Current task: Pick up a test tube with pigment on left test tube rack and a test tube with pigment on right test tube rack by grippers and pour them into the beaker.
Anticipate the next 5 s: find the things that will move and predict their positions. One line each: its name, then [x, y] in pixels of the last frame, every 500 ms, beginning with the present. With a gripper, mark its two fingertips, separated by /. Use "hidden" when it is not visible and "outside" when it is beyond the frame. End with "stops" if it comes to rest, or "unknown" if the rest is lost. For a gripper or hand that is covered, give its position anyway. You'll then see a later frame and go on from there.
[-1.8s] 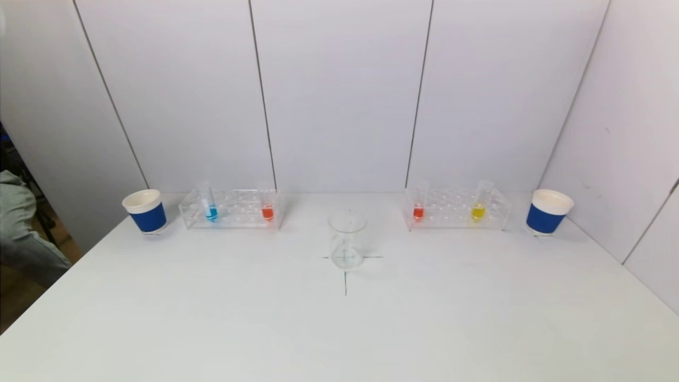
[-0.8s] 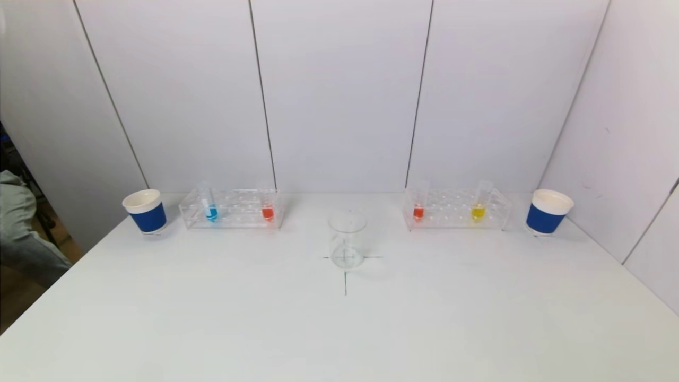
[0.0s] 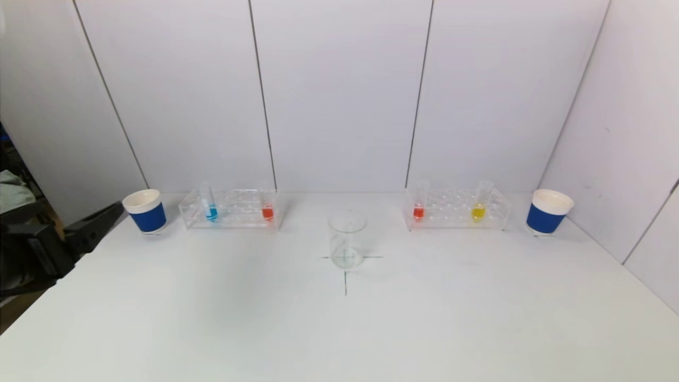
robot's left gripper: [30, 209]/[106, 206] [119, 188]/[172, 186] [145, 191]/[188, 191] [159, 195]/[199, 195] [170, 193]/[208, 194] [173, 186]/[210, 186] [174, 184]/[211, 184] [176, 185]/[213, 185] [184, 185]/[221, 188] stops

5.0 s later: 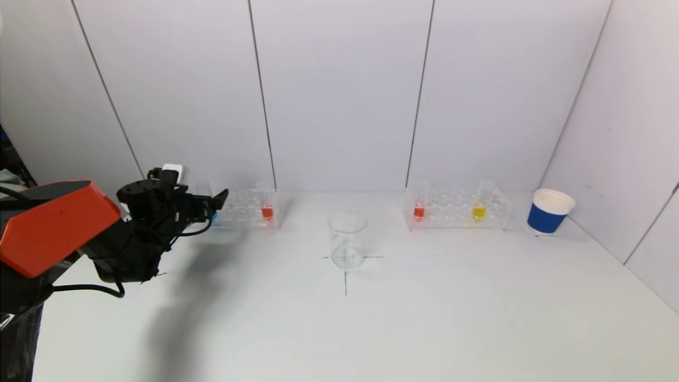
test tube with blue pigment: [209, 203] [208, 202] [208, 202] [207, 199] [201, 184] [198, 158] [215, 127] [254, 117] [287, 127] [306, 146] [313, 161]
robot's left gripper: [185, 184]/[222, 186] [195, 185]/[212, 185] [199, 184]/[208, 185] [198, 183]/[207, 183] [192, 168]/[201, 168] [187, 138]/[197, 139] [207, 103]/[217, 103] [249, 88]/[258, 90] [292, 105]/[300, 110] [312, 126]/[318, 133] [321, 141]/[325, 150]

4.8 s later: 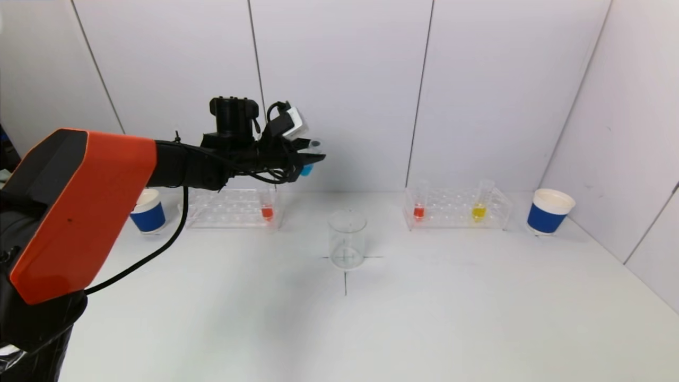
test tube with blue pigment: [311, 158] [316, 164] [324, 168] [330, 174] [332, 175] [333, 177] [335, 176] [336, 174] [337, 171] stops
robot's left gripper: [318, 139]/[322, 147] [327, 147]/[330, 157] [336, 151]/[338, 161] [343, 162]/[344, 173] [344, 164]/[344, 174] [345, 167]/[345, 177] [347, 166]/[346, 176] [347, 165]/[345, 174] stops

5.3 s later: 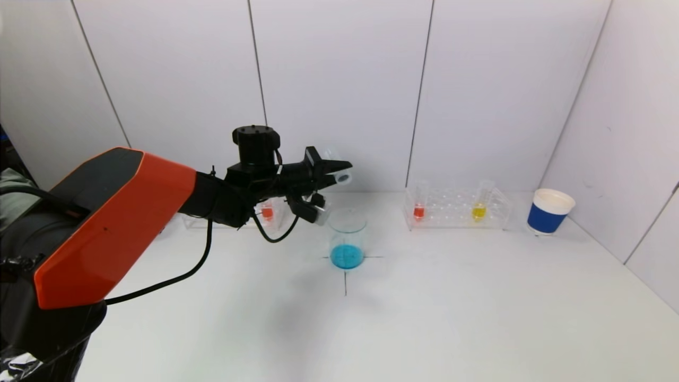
test tube with blue pigment: [337, 168] [331, 155] [299, 127] [253, 93] [182, 76] [140, 93] [134, 118] [137, 143] [139, 169] [142, 182] [145, 194]
robot's left gripper: [349, 160]/[347, 168] [345, 148]/[344, 158] [314, 99]/[320, 109] [253, 69]/[264, 76] [152, 48]/[166, 51] [96, 72]/[110, 73] [94, 103]/[107, 103] [105, 129]/[117, 127] [113, 145]/[125, 143] [119, 156]/[130, 155] [126, 169]/[137, 167]

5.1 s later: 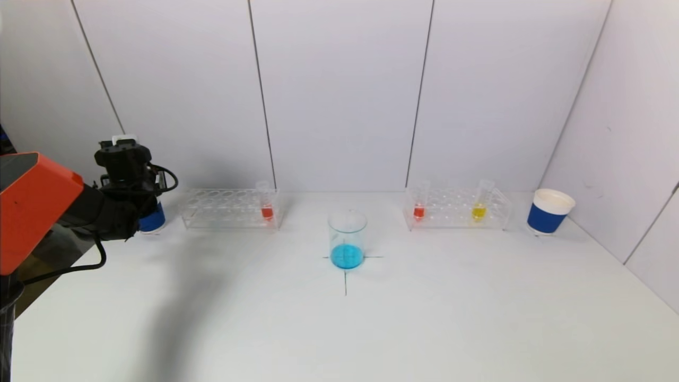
robot's left gripper: [126, 171]/[138, 169] [128, 177]/[139, 175] [128, 177]/[139, 175] [128, 176]/[139, 174] [127, 175]/[138, 173] [123, 176]/[143, 172] [109, 179]/[155, 170] [91, 148]/[144, 140] [19, 121]/[96, 113] outside/[30, 182] outside

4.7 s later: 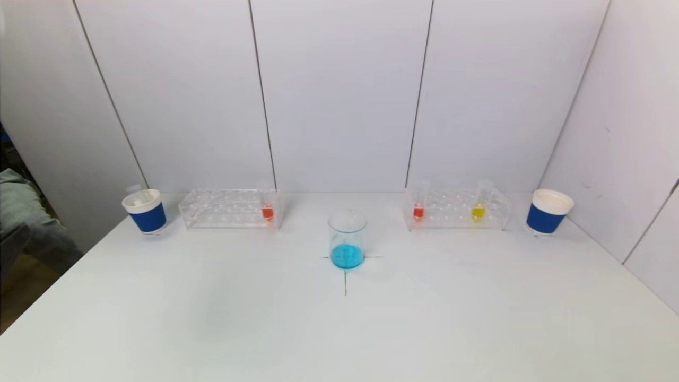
robot's left gripper: outside/[8, 222] outside outside outside stops
robot's right gripper: outside outside outside outside outside outside outside outside [660, 122]/outside [514, 123]/[584, 124] [455, 155]/[515, 156]

